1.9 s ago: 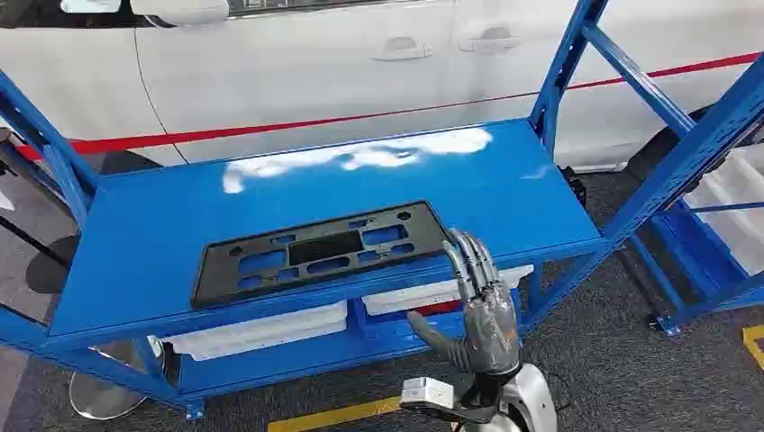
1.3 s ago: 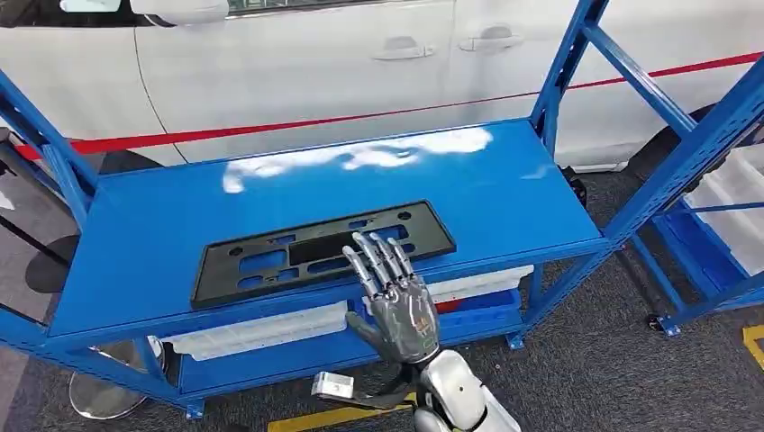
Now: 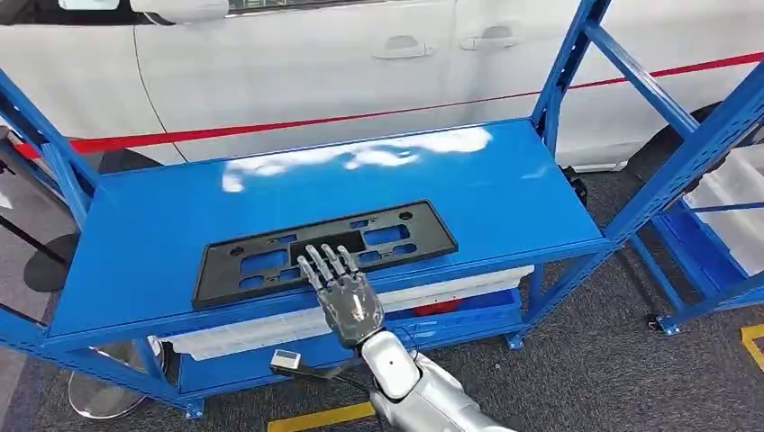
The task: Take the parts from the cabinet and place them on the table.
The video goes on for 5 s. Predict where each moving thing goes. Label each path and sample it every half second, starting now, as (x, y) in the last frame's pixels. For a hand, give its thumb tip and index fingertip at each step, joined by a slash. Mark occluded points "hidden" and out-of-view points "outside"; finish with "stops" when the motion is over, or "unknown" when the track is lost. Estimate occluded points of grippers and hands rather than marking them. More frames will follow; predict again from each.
black plastic license plate holder: (322, 252) (324, 248) (327, 238) (328, 233) (328, 233) (328, 233) (313, 227) (274, 213) (335, 179) (547, 114) (617, 140)
five-fingered robot hand: (322, 303)/(301, 259) (305, 279)/(280, 233) (313, 259)/(293, 211) (335, 251)/(320, 205) (356, 251)/(343, 206) (343, 252)/(331, 218) (322, 251)/(312, 220) (293, 245)/(286, 207) (351, 216)/(353, 184) (539, 150)/(559, 146) (616, 195)/(639, 196)

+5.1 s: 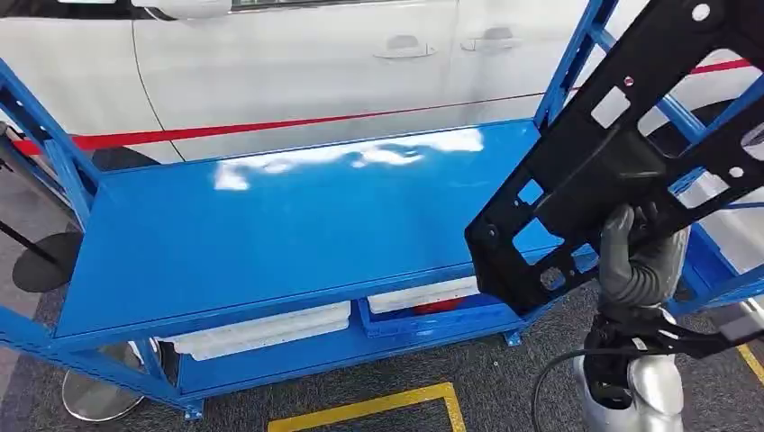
black plastic license plate holder: (624, 149) (645, 181) (635, 191) (628, 198) (624, 229) (571, 240) (452, 234) (385, 231) (318, 228) (276, 249) (287, 260)
five-fingered robot hand: (625, 209)/(648, 210) (630, 249)/(654, 255) (616, 263)/(642, 265) (614, 266)/(641, 267) (608, 297)/(634, 295) (553, 294)/(579, 291) (451, 284)/(474, 280) (395, 282)/(417, 272) (339, 280)/(361, 263) (309, 293)/(325, 271) (320, 300)/(334, 277)

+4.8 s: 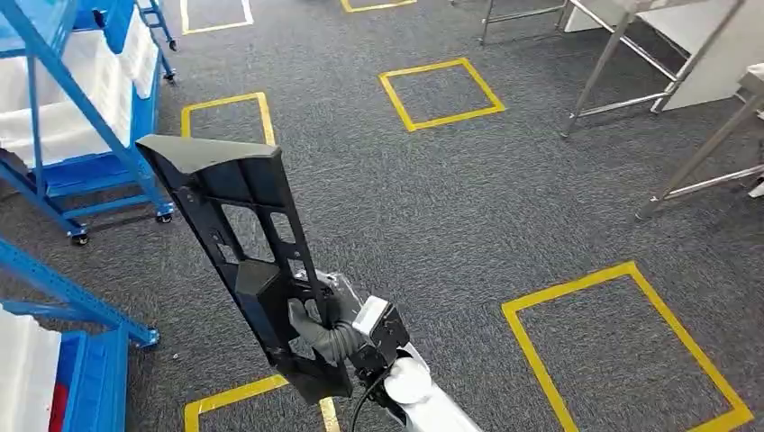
black plastic license plate holder: (254, 265) (335, 253) (416, 242) (488, 233) (542, 241) (589, 252) (604, 259) (600, 258) (595, 228) (588, 157) (575, 74)
five-fingered robot hand: (294, 303)/(307, 278) (359, 295)/(376, 276) (425, 288)/(445, 275) (485, 283)/(507, 274) (533, 293)/(558, 282) (575, 303)/(603, 294) (589, 305)/(618, 296) (590, 296)/(618, 286) (591, 260)/(616, 250) (587, 183)/(611, 175) (578, 92)/(601, 80)

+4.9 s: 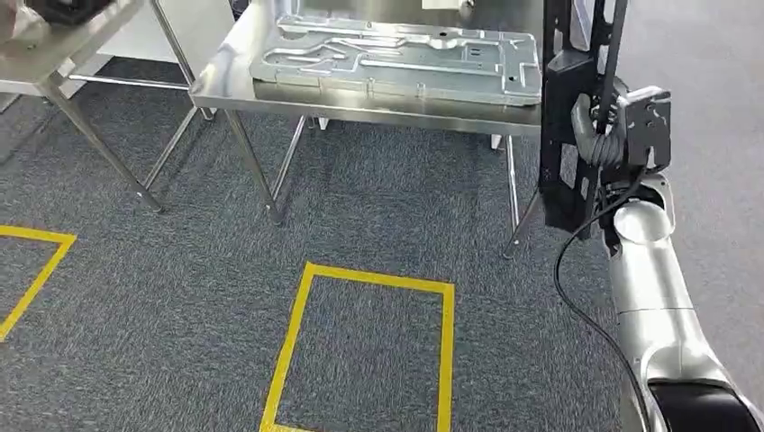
black plastic license plate holder: (579, 78) (558, 59) (537, 40) (523, 36) (523, 48) (483, 77) (403, 165) (415, 214) (425, 220) stops
five-fingered robot hand: (583, 98)/(605, 86) (561, 66)/(585, 57) (540, 35)/(565, 29) (526, 23)/(551, 18) (523, 32)/(548, 27) (478, 70)/(492, 57) (398, 172)/(394, 147) (406, 220)/(404, 195) (407, 239)/(412, 200) (401, 243)/(408, 177) (445, 209)/(474, 134)

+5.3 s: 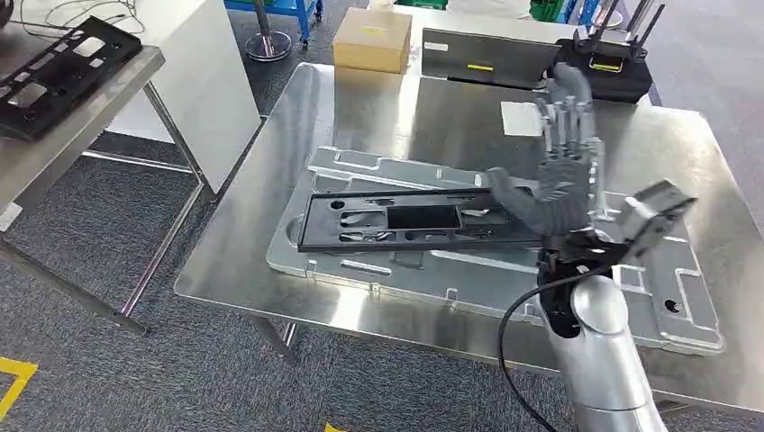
black plastic license plate holder: (426, 220) (430, 223) (442, 220) (473, 204) (514, 190) (561, 182) (607, 174) (653, 169) (680, 167) hidden hidden
five-fingered robot hand: (492, 174)/(543, 101) (601, 261)/(630, 190) (616, 313)/(639, 231) (601, 307)/(617, 231) (592, 306)/(608, 229) (583, 311)/(599, 239) (575, 317)/(590, 248) (527, 316)/(543, 250) (463, 308)/(481, 245) outside outside

